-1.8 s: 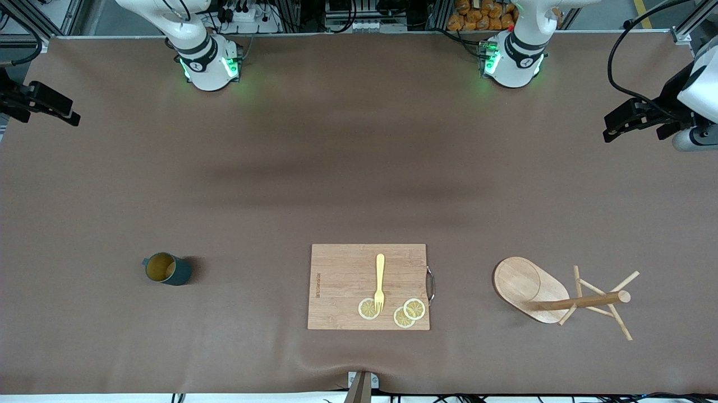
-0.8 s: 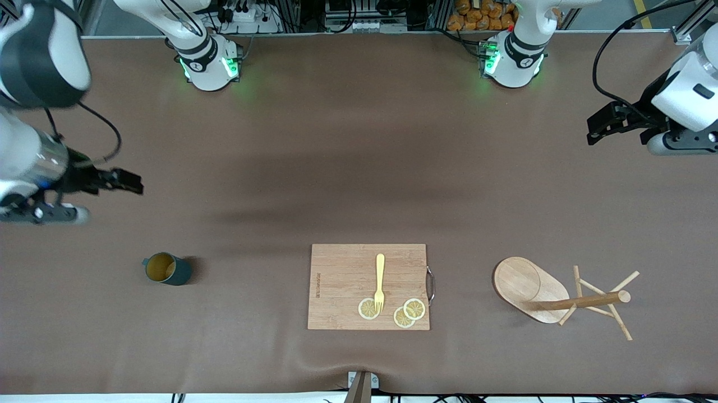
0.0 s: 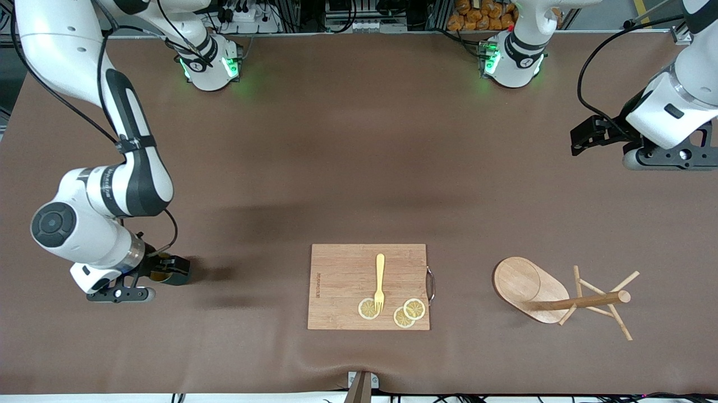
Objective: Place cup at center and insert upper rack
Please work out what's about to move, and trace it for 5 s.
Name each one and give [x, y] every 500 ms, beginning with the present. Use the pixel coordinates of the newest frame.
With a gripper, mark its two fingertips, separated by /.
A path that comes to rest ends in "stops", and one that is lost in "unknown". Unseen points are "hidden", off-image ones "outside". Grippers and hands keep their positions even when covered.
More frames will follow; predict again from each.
dark teal mug: [167, 269] [167, 269] [169, 269] [171, 268] [172, 266] [192, 260] [291, 217] [337, 203] [367, 195] [374, 186] [380, 177]
robot's right gripper: [148, 273]/[183, 272] [155, 275]/[188, 274] [160, 266]/[191, 267] [171, 264]/[190, 264] [182, 264]/[183, 264] [201, 256]/[203, 255] [297, 222]/[298, 221] [349, 195]/[350, 194] [374, 183]/[375, 182] [382, 174]/[383, 173] [387, 165]/[387, 164]

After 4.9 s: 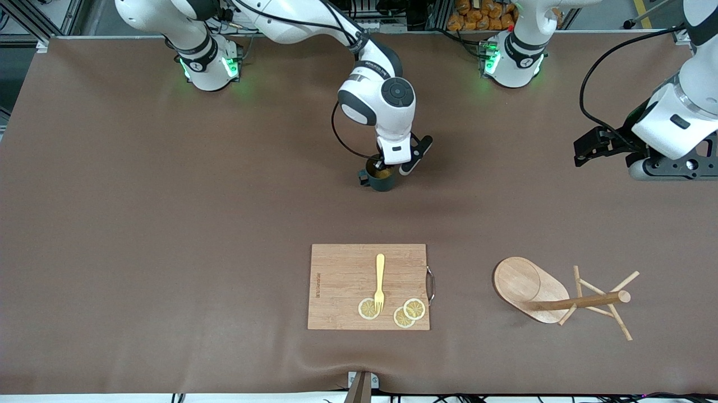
robot's left gripper: [579, 163]/[626, 163] [587, 165]/[634, 164] [584, 164]/[631, 164] [573, 165]/[620, 161] [543, 162]/[588, 154] [502, 166]/[544, 154] [455, 169]/[493, 153] [414, 171]/[448, 151] [378, 179]/[406, 156] [349, 187]/[372, 164] [330, 188]/[349, 166]
robot's right gripper: [387, 165]/[387, 164] [383, 170]/[384, 169] [380, 174]/[389, 164] [381, 177]/[399, 156] [371, 173]/[393, 152] [280, 206]/[315, 190] [146, 215]/[189, 209] [69, 178]/[116, 177] [38, 135]/[85, 137] stops

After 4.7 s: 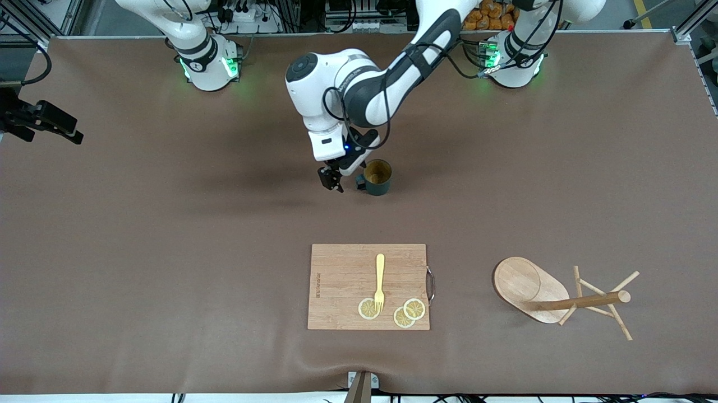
robot's left gripper: [340, 189]/[361, 166] [327, 188]/[343, 166] [325, 185]/[341, 165] [323, 186]/[341, 167] [329, 183]/[348, 164] [332, 183]/[352, 164] [334, 183]/[353, 164] [338, 184]/[356, 164] [344, 186]/[360, 166] [353, 187]/[367, 167] [356, 189]/[368, 169]

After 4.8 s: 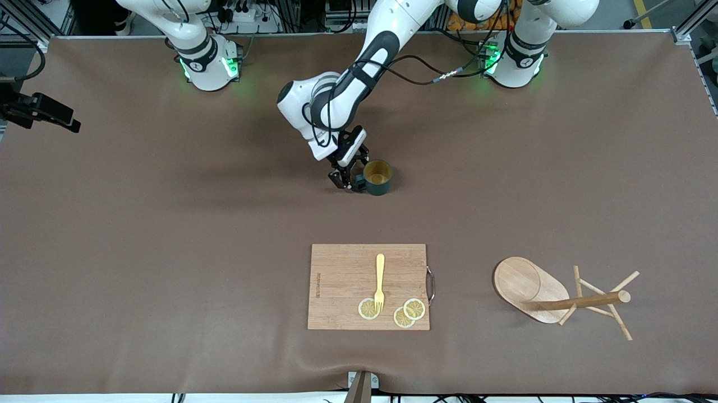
dark teal mug: [376, 178] [378, 178] [379, 179] [380, 179] [380, 179] [379, 179] [377, 178] [371, 172] [372, 167] [390, 168] [417, 173]
robot's left gripper: [355, 189]/[368, 168] [358, 188]/[368, 171] [360, 187]/[367, 174] [360, 186]/[367, 174] [360, 183]/[365, 173] [361, 180]/[364, 175] [357, 179]/[360, 174] [347, 172]/[351, 167] [344, 166]/[347, 161] [355, 165]/[358, 158] [384, 166]/[388, 159]

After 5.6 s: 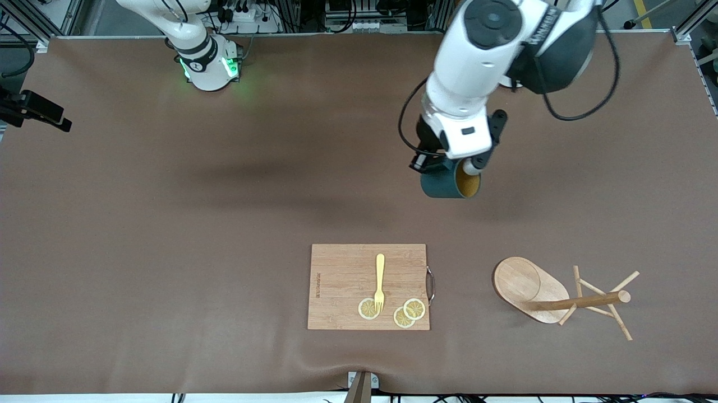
dark teal mug: [450, 179] [482, 192] [512, 205] [524, 219] [530, 227] [552, 230] [559, 236] [565, 242] [565, 246] [570, 252] [575, 259]
robot's left gripper: [417, 168]/[421, 161] [450, 178]/[454, 171] [488, 186]/[492, 179] [505, 198]/[509, 192] [517, 207]/[520, 201] [549, 209]/[550, 204] [562, 214]/[562, 209] [570, 220]/[568, 215] [574, 223]/[571, 218] [578, 228]/[575, 223] [576, 237]/[572, 232]

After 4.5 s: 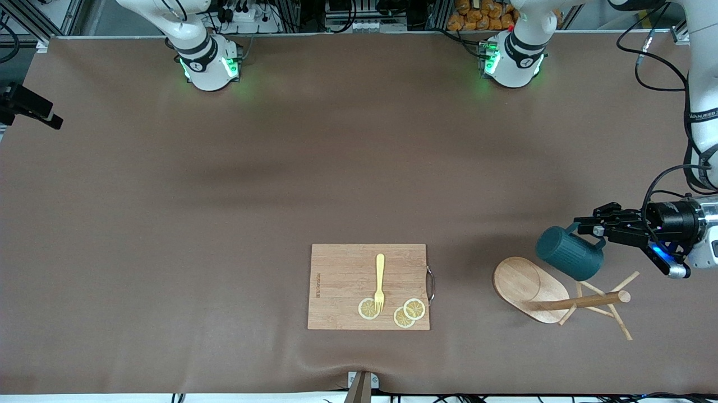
dark teal mug: [570, 253] [575, 260] [580, 267] [584, 272] [582, 270] [581, 271] [584, 270] [585, 269] [577, 288] [576, 284] [577, 278]
robot's left gripper: [579, 229]/[576, 224] [576, 237]/[572, 232] [587, 243]/[582, 239] [590, 246]/[584, 243] [591, 242]/[585, 240] [589, 244]/[582, 242] [592, 241]/[585, 239] [594, 240]/[587, 238] [599, 244]/[579, 239] [616, 246]/[582, 238] [632, 235]/[604, 226]

